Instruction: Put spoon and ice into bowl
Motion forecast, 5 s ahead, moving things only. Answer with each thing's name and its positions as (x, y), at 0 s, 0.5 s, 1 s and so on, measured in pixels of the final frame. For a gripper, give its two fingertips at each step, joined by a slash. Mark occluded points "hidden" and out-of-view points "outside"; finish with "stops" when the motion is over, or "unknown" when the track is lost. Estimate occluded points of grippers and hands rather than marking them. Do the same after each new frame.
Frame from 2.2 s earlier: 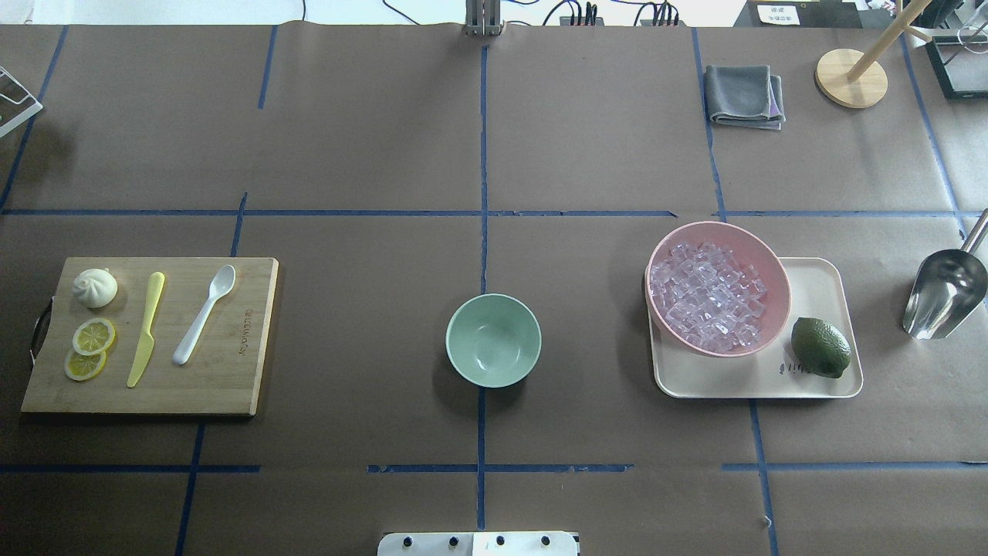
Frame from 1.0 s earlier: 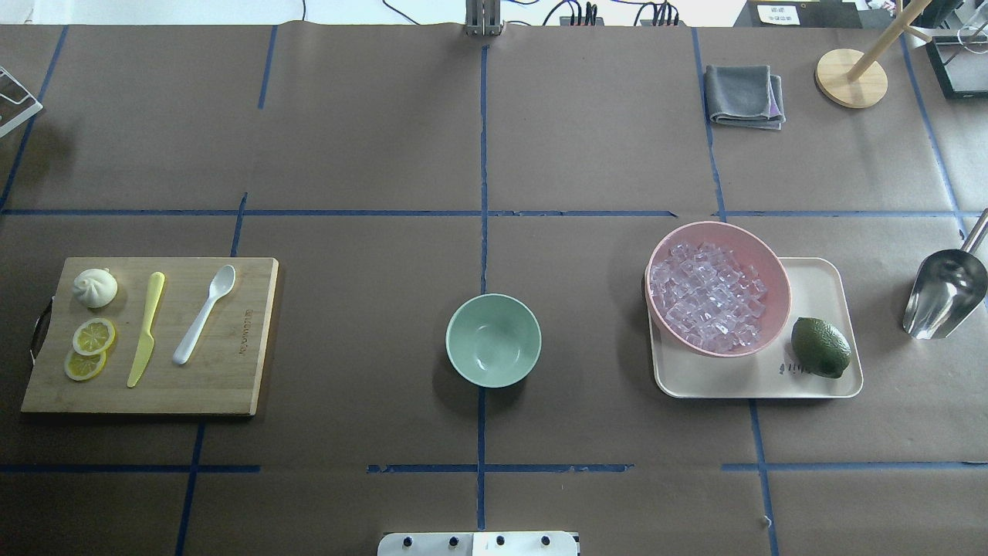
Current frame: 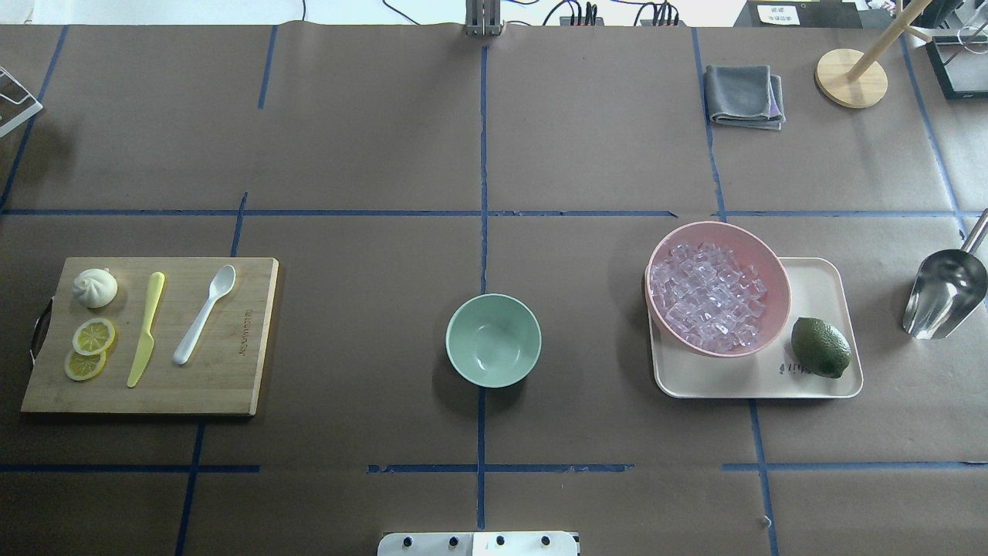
robot's left gripper: outside (42, 267)/(106, 264) (133, 305)/(193, 303) (170, 316)/(227, 314) (174, 319)/(227, 317) (182, 319)/(227, 317) (187, 319)/(225, 318) (191, 319)/(222, 318) (199, 320)/(212, 319) (199, 319)/(209, 319) (212, 311)/(223, 310)

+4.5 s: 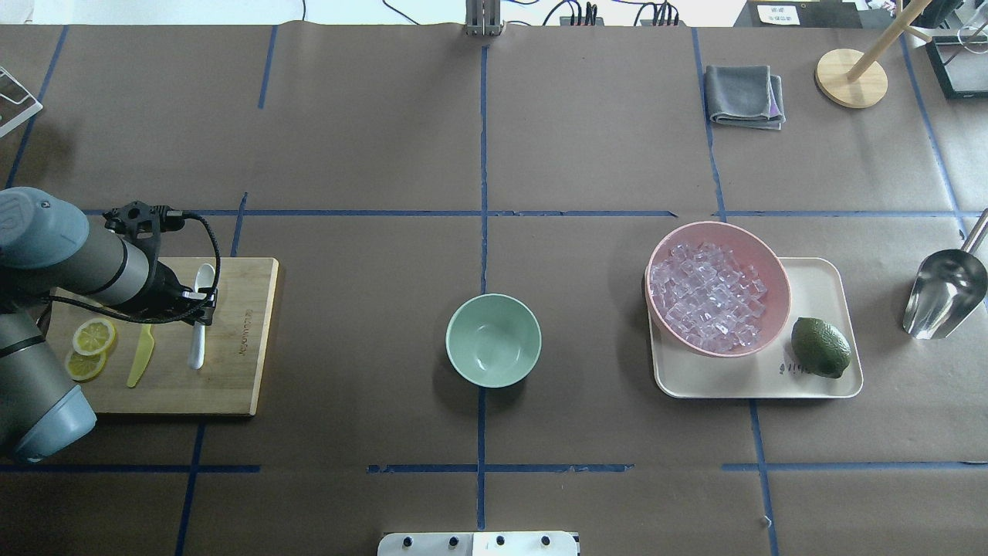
white plastic spoon: (201, 315) (215, 307) (320, 329) (401, 344) (467, 354) (494, 352) (498, 360) stops
robot's left gripper: (199, 319)/(209, 319) (210, 312)/(221, 311) (310, 323)/(321, 321) (401, 363)/(413, 360) (459, 355)/(471, 352) (487, 352)/(499, 349) (484, 364)/(518, 357) (454, 351)/(518, 338) (339, 326)/(409, 319) (223, 291)/(301, 294) (141, 270)/(224, 278)
robot's right gripper: outside outside outside outside (979, 194)/outside (931, 190)/outside (900, 190)/(964, 205) (862, 199)/(927, 212) (775, 224)/(841, 230) (713, 258)/(776, 261) (686, 283)/(744, 281)

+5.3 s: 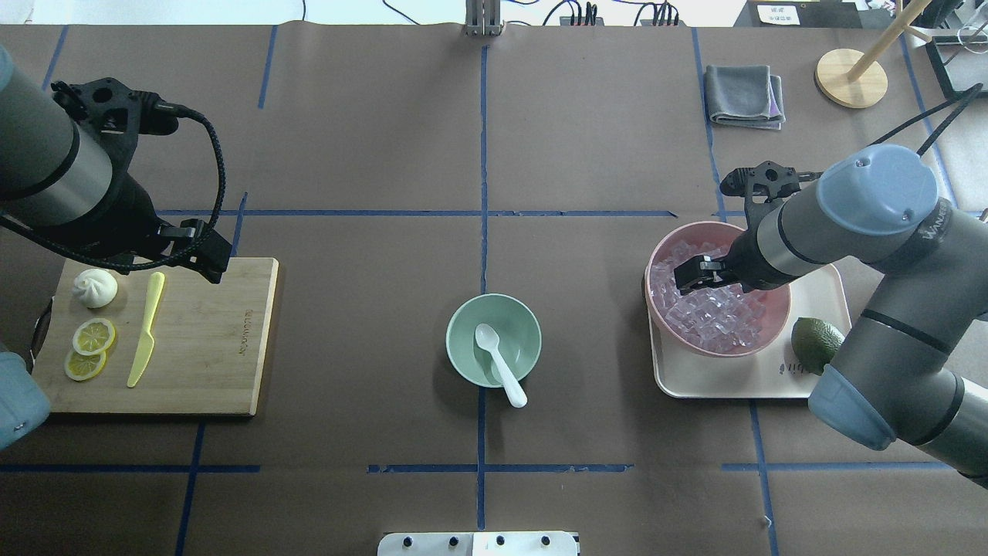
clear ice cube: (713, 293) (713, 293) (713, 293) (713, 293) (712, 292) (679, 275) (599, 281) (531, 289) hidden (496, 335) (506, 347)
robot's left gripper: (131, 266)/(214, 274) (129, 265)/(212, 273) (129, 265)/(212, 273) (129, 266)/(212, 273) (129, 266)/(212, 274) (95, 252)/(179, 264) outside/(55, 250) outside outside outside outside
robot's right gripper: (682, 290)/(738, 287) (689, 294)/(737, 292) (694, 296)/(737, 294) (700, 298)/(732, 296) (708, 291)/(727, 291) (674, 274)/(694, 274) (584, 276)/(605, 275) (504, 293)/(525, 292) (482, 319)/(502, 317) (471, 320)/(528, 316) (541, 277)/(610, 271)

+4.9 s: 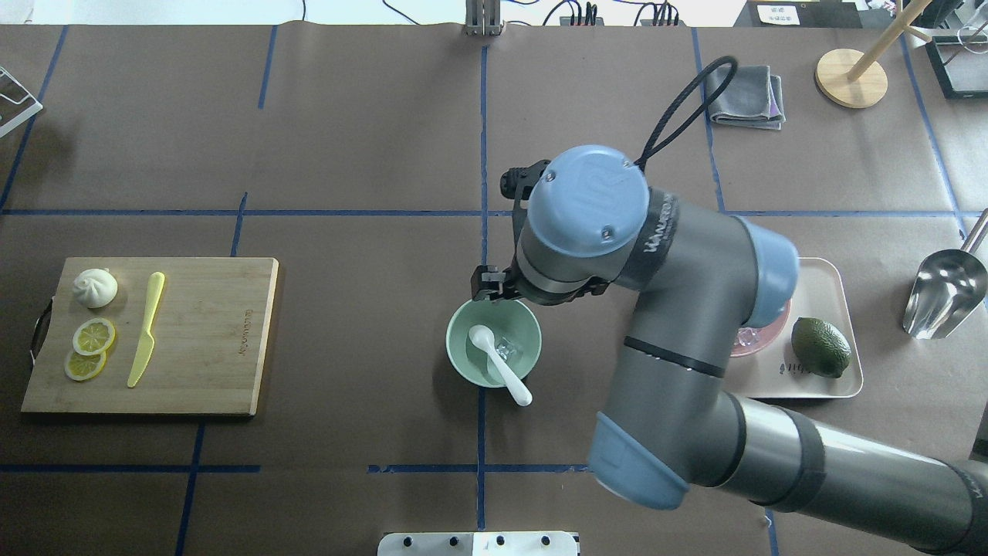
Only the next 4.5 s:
robot's right gripper: (514, 290)/(581, 286) (663, 228)/(733, 215) (837, 187)/(905, 169) outside outside outside stops

